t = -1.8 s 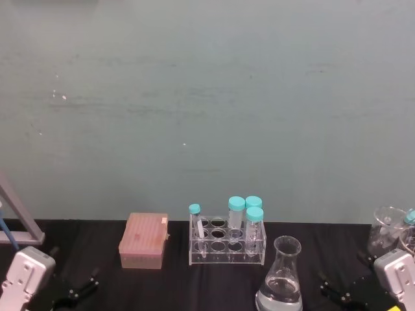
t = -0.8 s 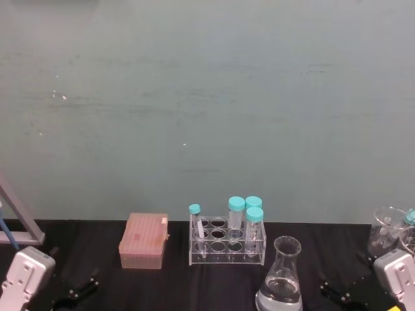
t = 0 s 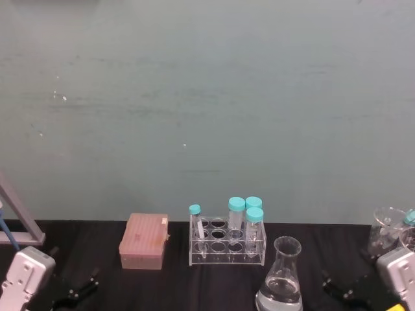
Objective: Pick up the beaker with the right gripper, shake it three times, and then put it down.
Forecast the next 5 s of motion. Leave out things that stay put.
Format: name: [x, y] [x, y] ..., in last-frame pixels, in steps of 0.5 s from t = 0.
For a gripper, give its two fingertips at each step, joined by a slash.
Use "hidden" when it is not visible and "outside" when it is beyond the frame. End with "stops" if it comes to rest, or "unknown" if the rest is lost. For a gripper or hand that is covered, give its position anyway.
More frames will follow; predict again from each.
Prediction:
glass conical flask with clear liquid: [281, 281] [281, 281] [281, 281] [281, 281] [281, 281] [281, 281] [281, 281] [281, 281] [283, 280] [289, 268] [278, 260]
robot's right gripper: [325, 273]/[362, 253] [333, 224]/[372, 208] [302, 258]/[335, 234] [285, 268]/[316, 246] [272, 265]/[303, 244] [268, 262]/[300, 242] [268, 261]/[299, 242] [274, 257]/[293, 245] [276, 255]/[291, 246] [284, 238]/[299, 230] [290, 221]/[302, 221]

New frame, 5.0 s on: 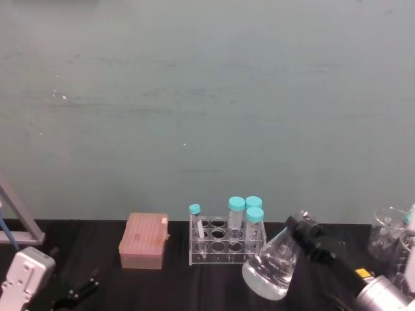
glass conical flask with clear liquid: [278, 260] [274, 259] [288, 260] [297, 254] [306, 247] [310, 247] [305, 257] [301, 266] [293, 268] [286, 261] [289, 255]
robot's right gripper: [290, 221]/[302, 221] [297, 219]/[303, 227] [292, 223]/[305, 220] [305, 231]/[315, 214] [304, 227]/[317, 210] [296, 219]/[312, 210] [292, 235]/[307, 229] [291, 236]/[306, 228] [292, 236]/[307, 228] [296, 216]/[305, 220] [305, 215]/[312, 223]

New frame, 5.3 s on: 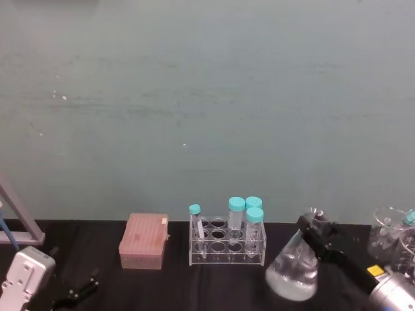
glass conical flask with clear liquid: [299, 260] [348, 232] [350, 225] [331, 243] [312, 261] [304, 264] [299, 264] [294, 259] [290, 250] [305, 248] [336, 235]
robot's right gripper: [301, 222]/[315, 219] [316, 226]/[327, 208] [317, 224]/[327, 207] [304, 222]/[320, 210] [301, 232]/[317, 224] [301, 232]/[316, 224] [301, 232]/[317, 224] [312, 205]/[319, 211] [317, 207]/[319, 218] [304, 218]/[319, 212] [307, 231]/[318, 213]

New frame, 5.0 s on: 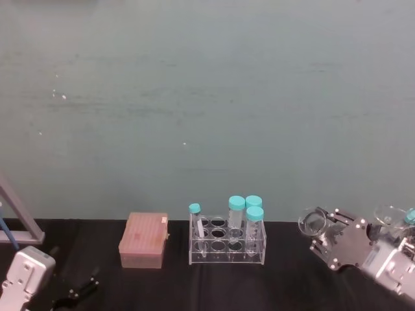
glass conical flask with clear liquid: [336, 235] [311, 249] [295, 262] [296, 266] [296, 266] [295, 267] [293, 267] [292, 257] [290, 264] [288, 273] [285, 277]
robot's right gripper: [307, 231]/[318, 213] [296, 225]/[310, 211] [289, 231]/[303, 222] [288, 234]/[303, 225] [289, 234]/[303, 224] [288, 235]/[302, 225] [290, 233]/[304, 226] [288, 224]/[302, 217] [285, 228]/[299, 221] [284, 241]/[298, 234] [279, 247]/[293, 240]

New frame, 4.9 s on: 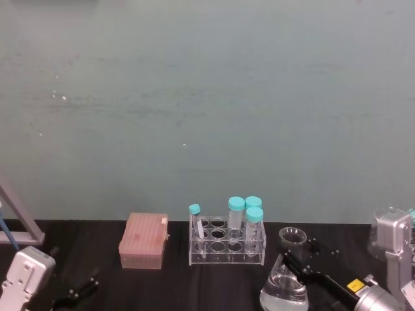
glass conical flask with clear liquid: [286, 277] [283, 279] [281, 281] [279, 283] stops
robot's right gripper: [280, 246]/[294, 239] [274, 249]/[288, 241] [271, 252]/[285, 244] [269, 256]/[283, 247] [270, 254]/[284, 246] [269, 254]/[282, 245] [268, 254]/[282, 245] [269, 254]/[283, 246] [269, 256]/[283, 247] [269, 256]/[283, 248] [264, 261]/[289, 246]

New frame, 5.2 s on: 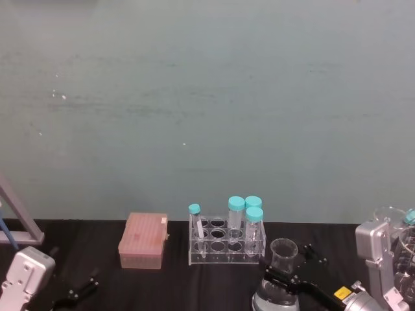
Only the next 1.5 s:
robot's right gripper: [262, 262]/[291, 244] [262, 260]/[292, 242] [277, 228]/[309, 211] [322, 215]/[360, 210]

